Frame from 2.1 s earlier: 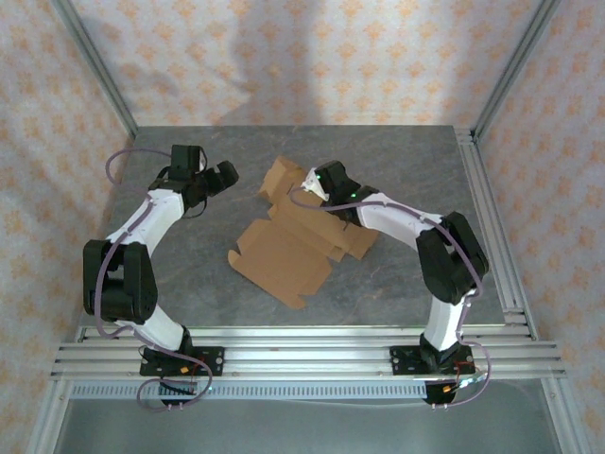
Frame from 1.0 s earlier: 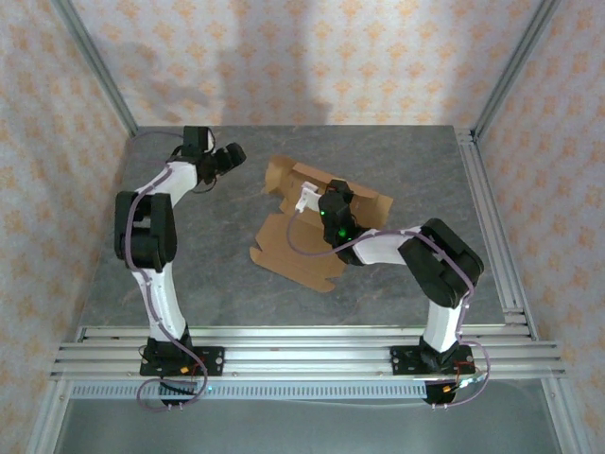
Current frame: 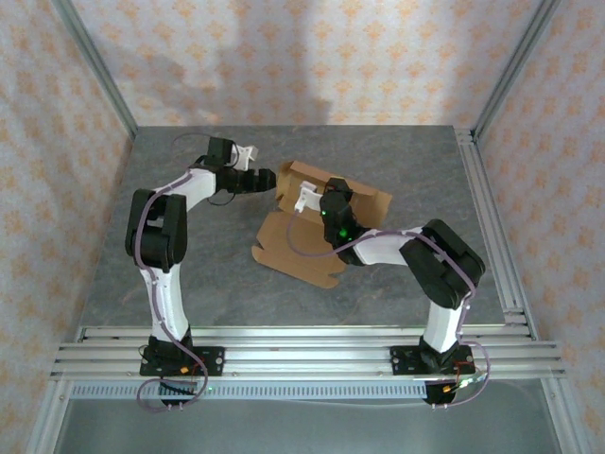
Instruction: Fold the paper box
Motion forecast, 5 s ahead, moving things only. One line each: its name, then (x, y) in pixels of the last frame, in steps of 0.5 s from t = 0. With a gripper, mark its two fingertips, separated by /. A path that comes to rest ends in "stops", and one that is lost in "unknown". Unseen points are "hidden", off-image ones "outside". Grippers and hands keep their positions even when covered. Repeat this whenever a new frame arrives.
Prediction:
robot's left gripper: (257, 185)/(275, 182) (258, 183)/(276, 183) (262, 188)/(279, 191) (269, 190)/(282, 194) (273, 192)/(285, 197) (278, 193)/(289, 197) (280, 194)/(288, 197) (282, 196)/(289, 198) stops
robot's right gripper: (336, 178)/(336, 178) (332, 182)/(332, 182) (332, 183)/(332, 183) (332, 183)/(332, 183) (332, 184)/(332, 184) (332, 186)/(332, 185) (331, 186)/(331, 186) (327, 186)/(327, 186) (327, 186)/(327, 185) (310, 199)/(324, 177) (307, 181)/(333, 167)

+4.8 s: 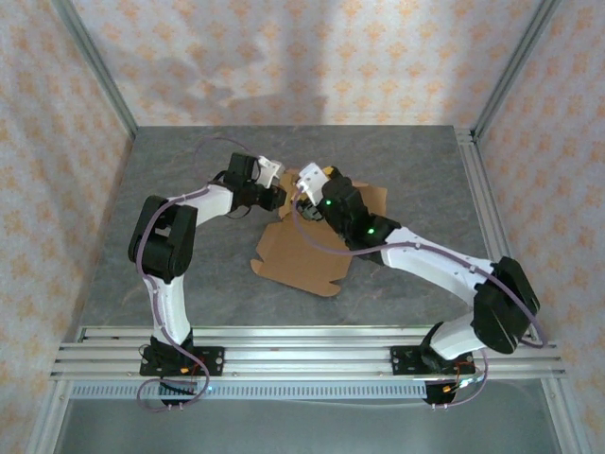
brown cardboard box: (317, 230) (318, 232) (325, 240) (320, 245) (314, 253) (316, 253) (319, 253) (319, 253) (323, 251) (334, 240) (335, 237)
robot's left gripper: (284, 196)/(287, 197) (287, 191)/(290, 192) (293, 202)/(297, 205) (293, 201)/(298, 204) (296, 203)/(299, 204) (302, 203)/(302, 203) (304, 200)/(304, 200) (305, 202)/(306, 202) (307, 199)/(308, 199) (309, 192)/(309, 192) (308, 190)/(308, 190)
robot's right gripper: (299, 193)/(322, 173) (322, 153)/(348, 150) (322, 164)/(344, 167) (315, 190)/(331, 193) (317, 188)/(333, 191) (321, 169)/(336, 175) (315, 181)/(325, 186) (316, 186)/(324, 189) (316, 182)/(328, 185) (333, 184)/(350, 179) (348, 152)/(366, 154)

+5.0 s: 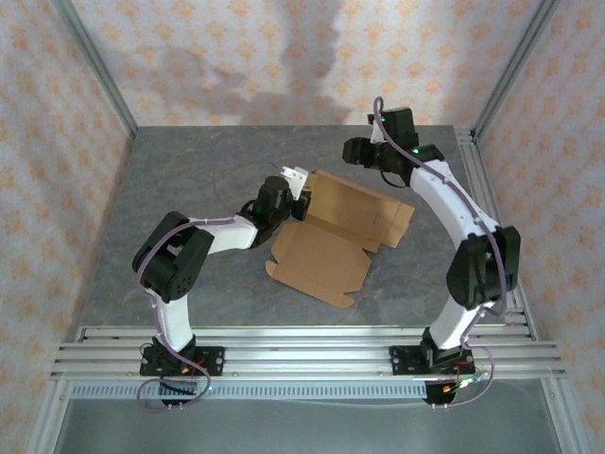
brown cardboard box: (335, 237) (327, 245) (325, 247) (327, 246) (329, 247) (329, 246) (328, 245) (331, 242) (329, 245) (333, 239) (328, 244)
robot's left gripper: (308, 190)/(308, 190) (295, 204)/(296, 204) (287, 209)/(288, 209) (289, 208)/(289, 208) (289, 207)/(289, 207) (287, 209)/(288, 209) (287, 208)/(288, 208) (288, 206)/(289, 206) (291, 204)/(291, 204) (287, 208)/(287, 209) (286, 213)/(286, 213)
robot's right gripper: (347, 152)/(365, 155) (334, 169)/(351, 173) (324, 177)/(340, 181) (315, 182)/(332, 186) (313, 173)/(329, 173) (315, 189)/(331, 181) (320, 202)/(330, 182) (324, 191)/(327, 183) (326, 191)/(326, 191) (313, 211)/(324, 186) (305, 191)/(326, 176)

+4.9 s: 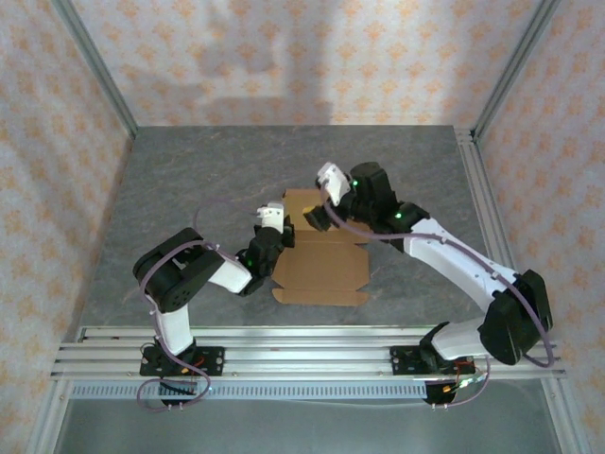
brown cardboard box: (328, 244) (330, 245) (331, 250) (329, 254) (329, 257) (329, 257) (328, 258) (329, 259) (331, 259) (331, 259) (331, 253)
robot's left gripper: (284, 212)/(285, 212) (287, 214)/(288, 214) (291, 214)/(292, 214) (293, 213)/(294, 213) (290, 215)/(296, 216) (284, 218)/(299, 220) (275, 218)/(298, 222) (282, 216)/(297, 219) (292, 213)/(297, 215) stops
robot's right gripper: (306, 210)/(326, 187) (292, 166)/(311, 167) (294, 191)/(309, 192) (297, 197)/(309, 196) (295, 199)/(307, 196) (294, 202)/(306, 198) (294, 205)/(306, 201) (295, 209)/(307, 205) (296, 208)/(308, 204) (297, 207)/(313, 202) (314, 195)/(337, 192)

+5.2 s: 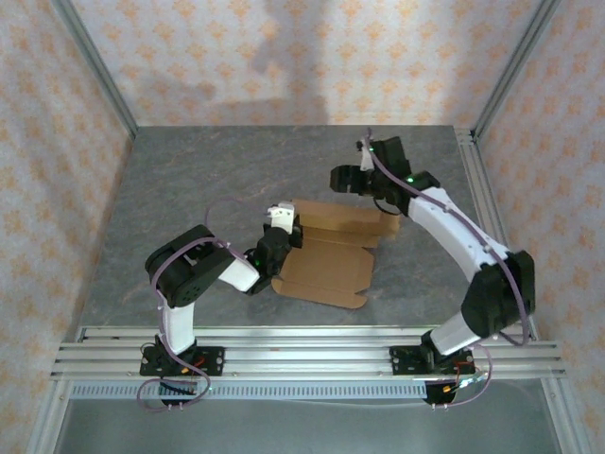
brown cardboard box: (332, 251) (330, 238) (327, 225) (325, 212) stops
robot's left gripper: (293, 211)/(294, 212) (281, 208)/(282, 208) (274, 203)/(274, 202) (279, 194)/(280, 193) (286, 197)/(287, 197) stops
robot's right gripper: (334, 179)/(359, 180) (401, 176)/(422, 190) (412, 190)/(428, 206) (394, 193)/(406, 207) (384, 191)/(390, 201) (373, 193)/(376, 199) (368, 195)/(371, 200) (360, 192)/(364, 198) (356, 201)/(357, 202) (358, 200)/(358, 200) (368, 187)/(379, 198)

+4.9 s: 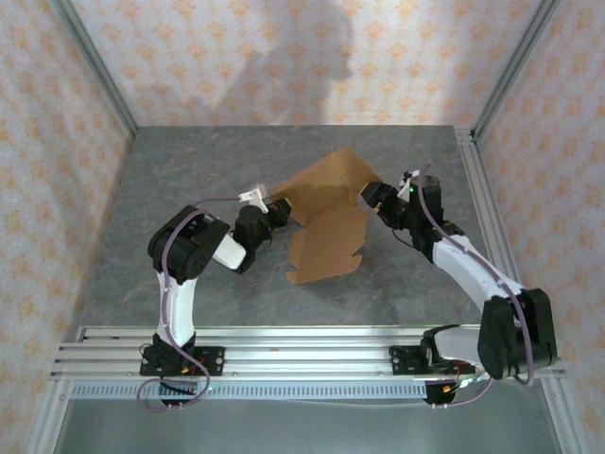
robot's right gripper: (363, 191)/(373, 203) (369, 165)/(388, 172) (318, 160)/(336, 158) (322, 173)/(335, 171) (324, 175)/(328, 175) (323, 175)/(326, 175) (316, 178)/(331, 178) (335, 164)/(356, 165) (384, 158)/(403, 164) (397, 156)/(415, 164) (381, 167)/(398, 174)

